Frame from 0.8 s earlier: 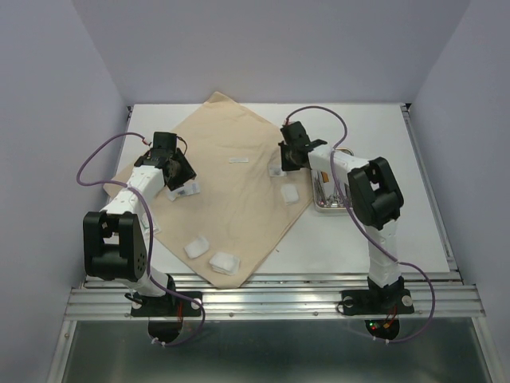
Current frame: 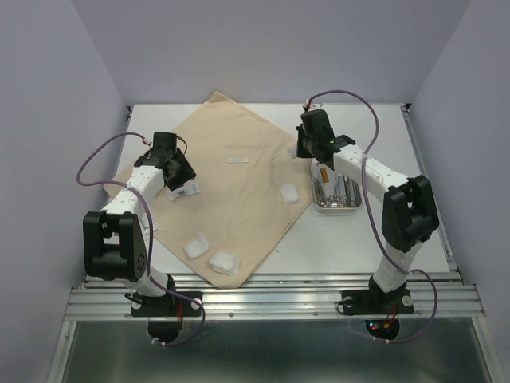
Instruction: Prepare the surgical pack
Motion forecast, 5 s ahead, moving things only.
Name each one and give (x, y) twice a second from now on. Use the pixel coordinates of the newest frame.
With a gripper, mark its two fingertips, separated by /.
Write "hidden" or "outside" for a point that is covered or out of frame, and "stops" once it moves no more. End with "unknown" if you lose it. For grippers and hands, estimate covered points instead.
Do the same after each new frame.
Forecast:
right gripper: (298, 156)/(303, 157) (290, 155)/(295, 158) (281, 155)/(287, 160) (273, 155)/(279, 161) (264, 155)/(271, 162) (256, 155)/(263, 164) (247, 155)/(256, 165) (239, 155)/(248, 166) (230, 155)/(240, 168) (238, 160)/(244, 168) (256, 153)/(260, 157)

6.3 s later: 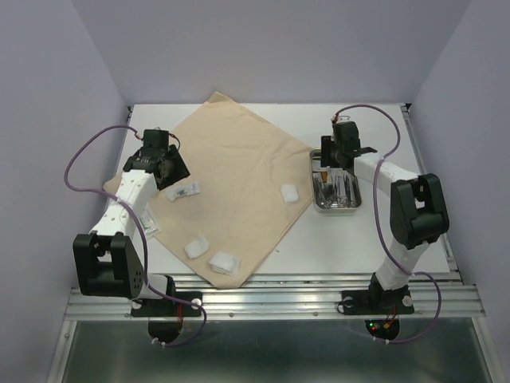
clear pouch with dark item: (183, 190) (183, 190) (183, 190) (186, 189) (217, 185) (231, 191) (239, 194) (239, 194) (253, 186) (322, 155) (325, 159)
left gripper: (189, 174)/(161, 189) (189, 180)/(170, 198) (190, 183)/(178, 202) (189, 187)/(182, 196) (219, 179)/(207, 190) (205, 179)/(182, 194) (182, 187)/(155, 206) (163, 198)/(142, 216) (163, 199)/(144, 215) (163, 194)/(138, 215) (163, 194)/(140, 215)
right gripper: (323, 166)/(341, 168) (326, 154)/(344, 158) (321, 157)/(343, 161) (320, 159)/(343, 163) (321, 160)/(343, 164) (281, 179)/(303, 178) (250, 193)/(271, 190) (240, 196)/(255, 195) (256, 186)/(264, 188) (324, 153)/(331, 159) (320, 152)/(332, 159)

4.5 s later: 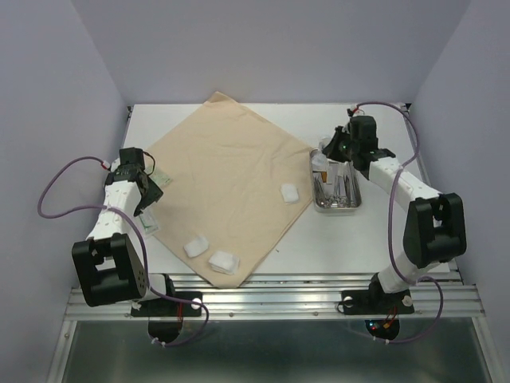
clear pouch with dark item: (322, 155) (325, 159) (328, 162) (331, 166) (334, 170) stops
left gripper: (163, 194)/(138, 215) (163, 194)/(140, 215) (164, 194)/(142, 215) (165, 194)/(144, 214) (165, 195)/(146, 214) (166, 195)/(147, 213) (166, 195)/(149, 212) (166, 194)/(150, 211) (164, 194)/(151, 210) (164, 192)/(150, 208) (166, 188)/(148, 204)
right gripper: (324, 152)/(331, 159) (320, 152)/(332, 159) (316, 152)/(333, 158) (312, 152)/(333, 158) (308, 152)/(334, 158) (305, 154)/(332, 159) (301, 156)/(328, 160) (298, 158)/(324, 161) (295, 159)/(322, 161) stops

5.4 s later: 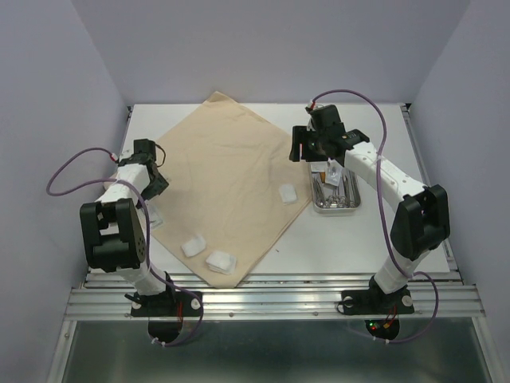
long white pouch with green print: (151, 212) (152, 212) (152, 211) (152, 211) (158, 210) (202, 198) (225, 196) (236, 200) (244, 203) (245, 202) (264, 185)
left gripper: (168, 185)/(147, 201) (165, 190)/(148, 204) (162, 191)/(148, 205) (159, 194)/(151, 203) (163, 192)/(153, 200) (208, 182)/(193, 190) (211, 176)/(190, 188) (190, 173)/(163, 191) (177, 174)/(145, 196) (177, 179)/(144, 201) (178, 180)/(144, 202)
right gripper: (292, 160)/(319, 161) (290, 162)/(317, 162) (286, 163)/(313, 163) (285, 162)/(312, 162) (285, 163)/(312, 163) (289, 170)/(316, 170) (274, 179)/(300, 178) (248, 188)/(274, 187) (231, 197)/(256, 195) (236, 199)/(252, 198) (258, 181)/(270, 181)

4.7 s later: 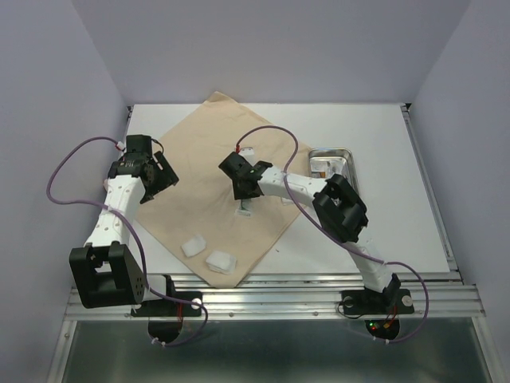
long white pouch with green print: (245, 202) (274, 176) (323, 162) (325, 171) stops
pale green packet: hidden hidden (156, 180) (156, 180) (156, 180) (156, 180) (156, 180) (161, 178) (209, 163) (246, 187) (246, 187)
left gripper: (178, 180)/(144, 203) (178, 180)/(144, 202) (178, 176)/(144, 199) (178, 175)/(145, 198) (177, 167)/(146, 190) (172, 162)/(142, 184) (164, 162)/(143, 177) (166, 165)/(154, 176) (213, 157)/(199, 160) (253, 178)/(221, 175) (212, 161)/(179, 171)
right gripper: (237, 199)/(250, 198) (268, 172)/(280, 172) (317, 157)/(330, 159) (314, 166)/(333, 167) (317, 168)/(333, 170) (323, 171)/(334, 174) (319, 170)/(331, 173) (315, 174)/(329, 178) (314, 175)/(328, 179) (306, 178)/(325, 183) (260, 169)/(275, 184)

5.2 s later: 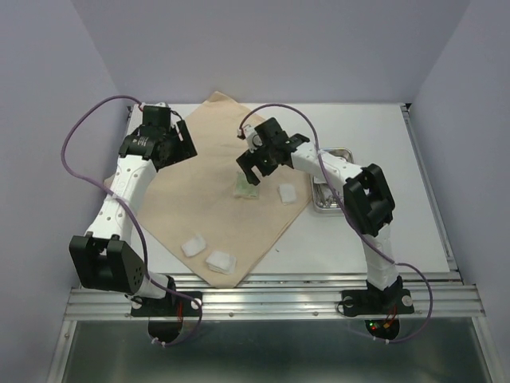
pale green packet: (246, 187) (246, 187) (246, 187) (245, 185) (243, 182) (254, 164) (307, 143) (331, 158) (328, 164) (326, 163) (324, 163)
left gripper: (195, 155)/(162, 169) (193, 158)/(160, 172) (191, 162)/(159, 175) stops
right gripper: (241, 166)/(255, 184) (237, 174)/(254, 190) (232, 183)/(254, 196) (231, 185)/(253, 197) (235, 178)/(251, 190) (249, 157)/(261, 172) (307, 150)/(316, 154) (326, 157)/(340, 161) (321, 159)/(344, 165) (321, 163)/(342, 169) (325, 170)/(336, 173)

